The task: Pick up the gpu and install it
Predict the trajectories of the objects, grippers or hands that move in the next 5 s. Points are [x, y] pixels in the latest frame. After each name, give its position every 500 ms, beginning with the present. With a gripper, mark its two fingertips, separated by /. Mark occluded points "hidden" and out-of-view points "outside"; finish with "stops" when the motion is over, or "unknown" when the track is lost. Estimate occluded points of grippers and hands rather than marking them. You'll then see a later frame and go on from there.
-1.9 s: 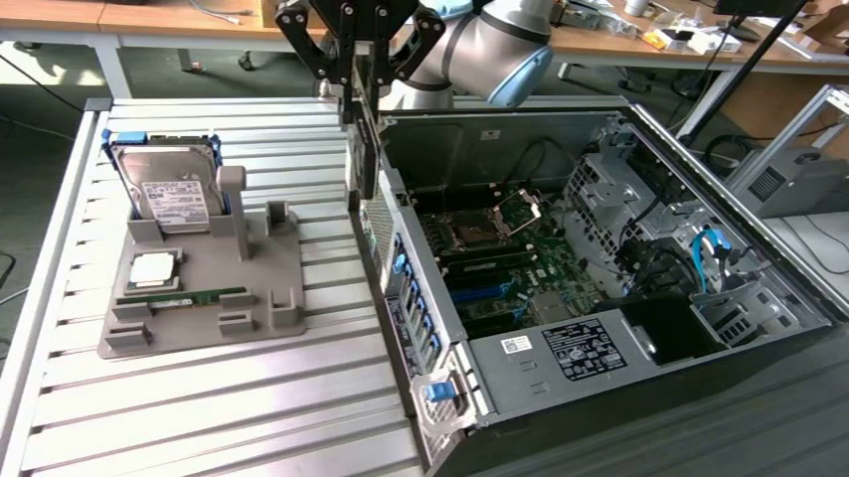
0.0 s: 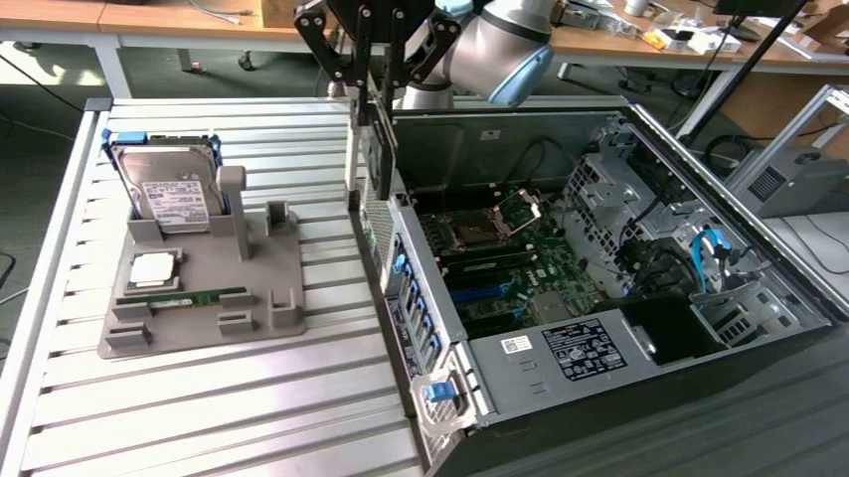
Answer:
graphics card: [378, 143] [385, 144] [391, 146] [400, 146] [406, 146] [411, 146] [417, 147] [423, 147] [430, 147] [436, 147] [441, 147]
gripper: [381, 120]/[363, 121] [385, 121]/[367, 121] [391, 122]/[373, 122] [400, 123]/[382, 123] [407, 123]/[389, 124] [412, 124]/[394, 124] [417, 124]/[399, 124] [423, 125]/[405, 125] [429, 125]/[411, 125] [434, 125]/[417, 126] [439, 126]/[422, 126]

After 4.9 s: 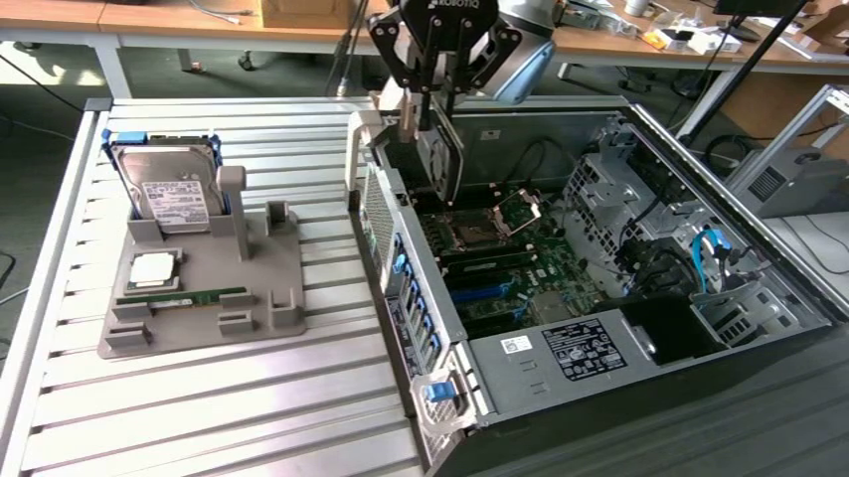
graphics card: [440, 147] [442, 145] [441, 143] [438, 142] [442, 141] [447, 141] [453, 141] [458, 142] [462, 145] [468, 148] [474, 151]
gripper: [438, 126]/[420, 126] [442, 126]/[425, 126] [443, 123]/[426, 123] [440, 117]/[423, 117] [443, 117]/[427, 117] [449, 117]/[432, 117] [455, 118]/[438, 118] [459, 119]/[442, 119] [463, 121]/[447, 121] [467, 125]/[451, 125] [471, 128]/[454, 128]

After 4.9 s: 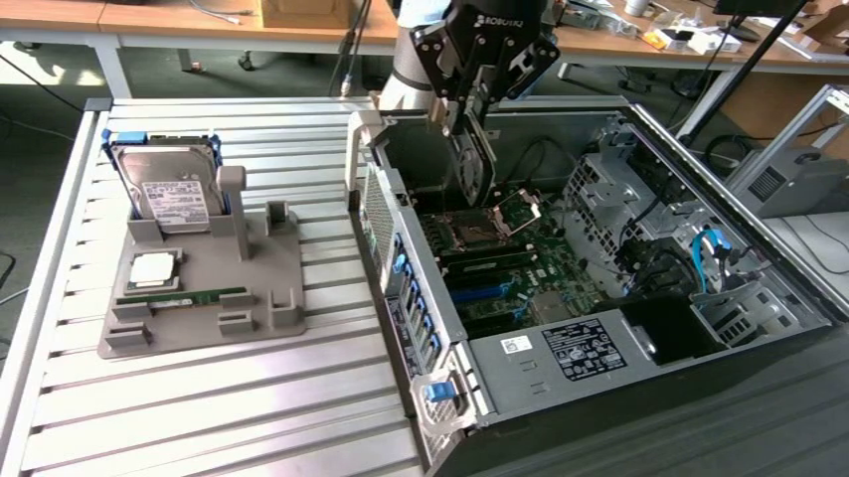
graphics card: [472, 151] [479, 153] [486, 155] [493, 157] [500, 159] [507, 161] [513, 163] [520, 164] [524, 166] [527, 168] [531, 170]
gripper: [470, 127]/[454, 127] [475, 131]/[459, 131] [482, 133]/[466, 133] [493, 135]/[478, 135] [500, 136]/[485, 136] [506, 137]/[491, 137] [513, 138]/[497, 138] [518, 139]/[503, 139] [523, 142]/[508, 142] [528, 146]/[513, 147] [531, 150]/[517, 150]

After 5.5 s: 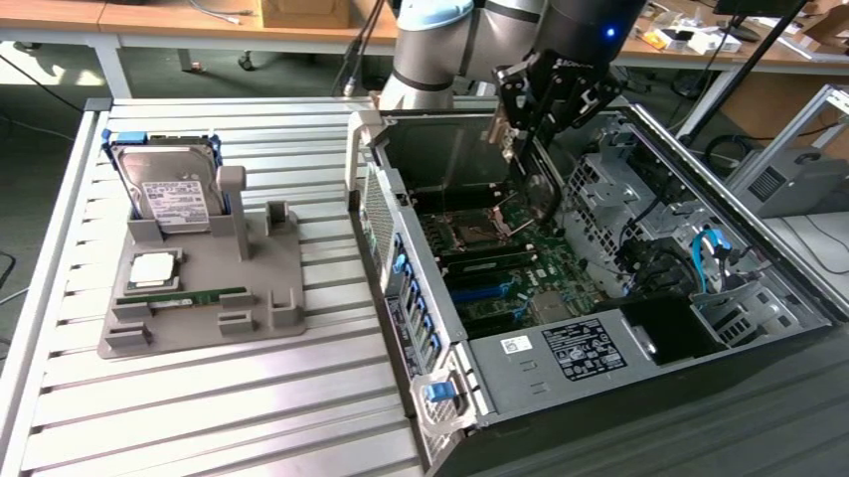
graphics card: [535, 172] [538, 174] [541, 175] [544, 177] [546, 178] [547, 180] [548, 181] stops
gripper: [535, 152]/[520, 153] [538, 155]/[524, 155] [541, 156]/[527, 156] [545, 158]/[531, 158] [549, 159]/[535, 160] [551, 161]/[538, 162] [551, 163]/[538, 164] [551, 165]/[538, 166] stops

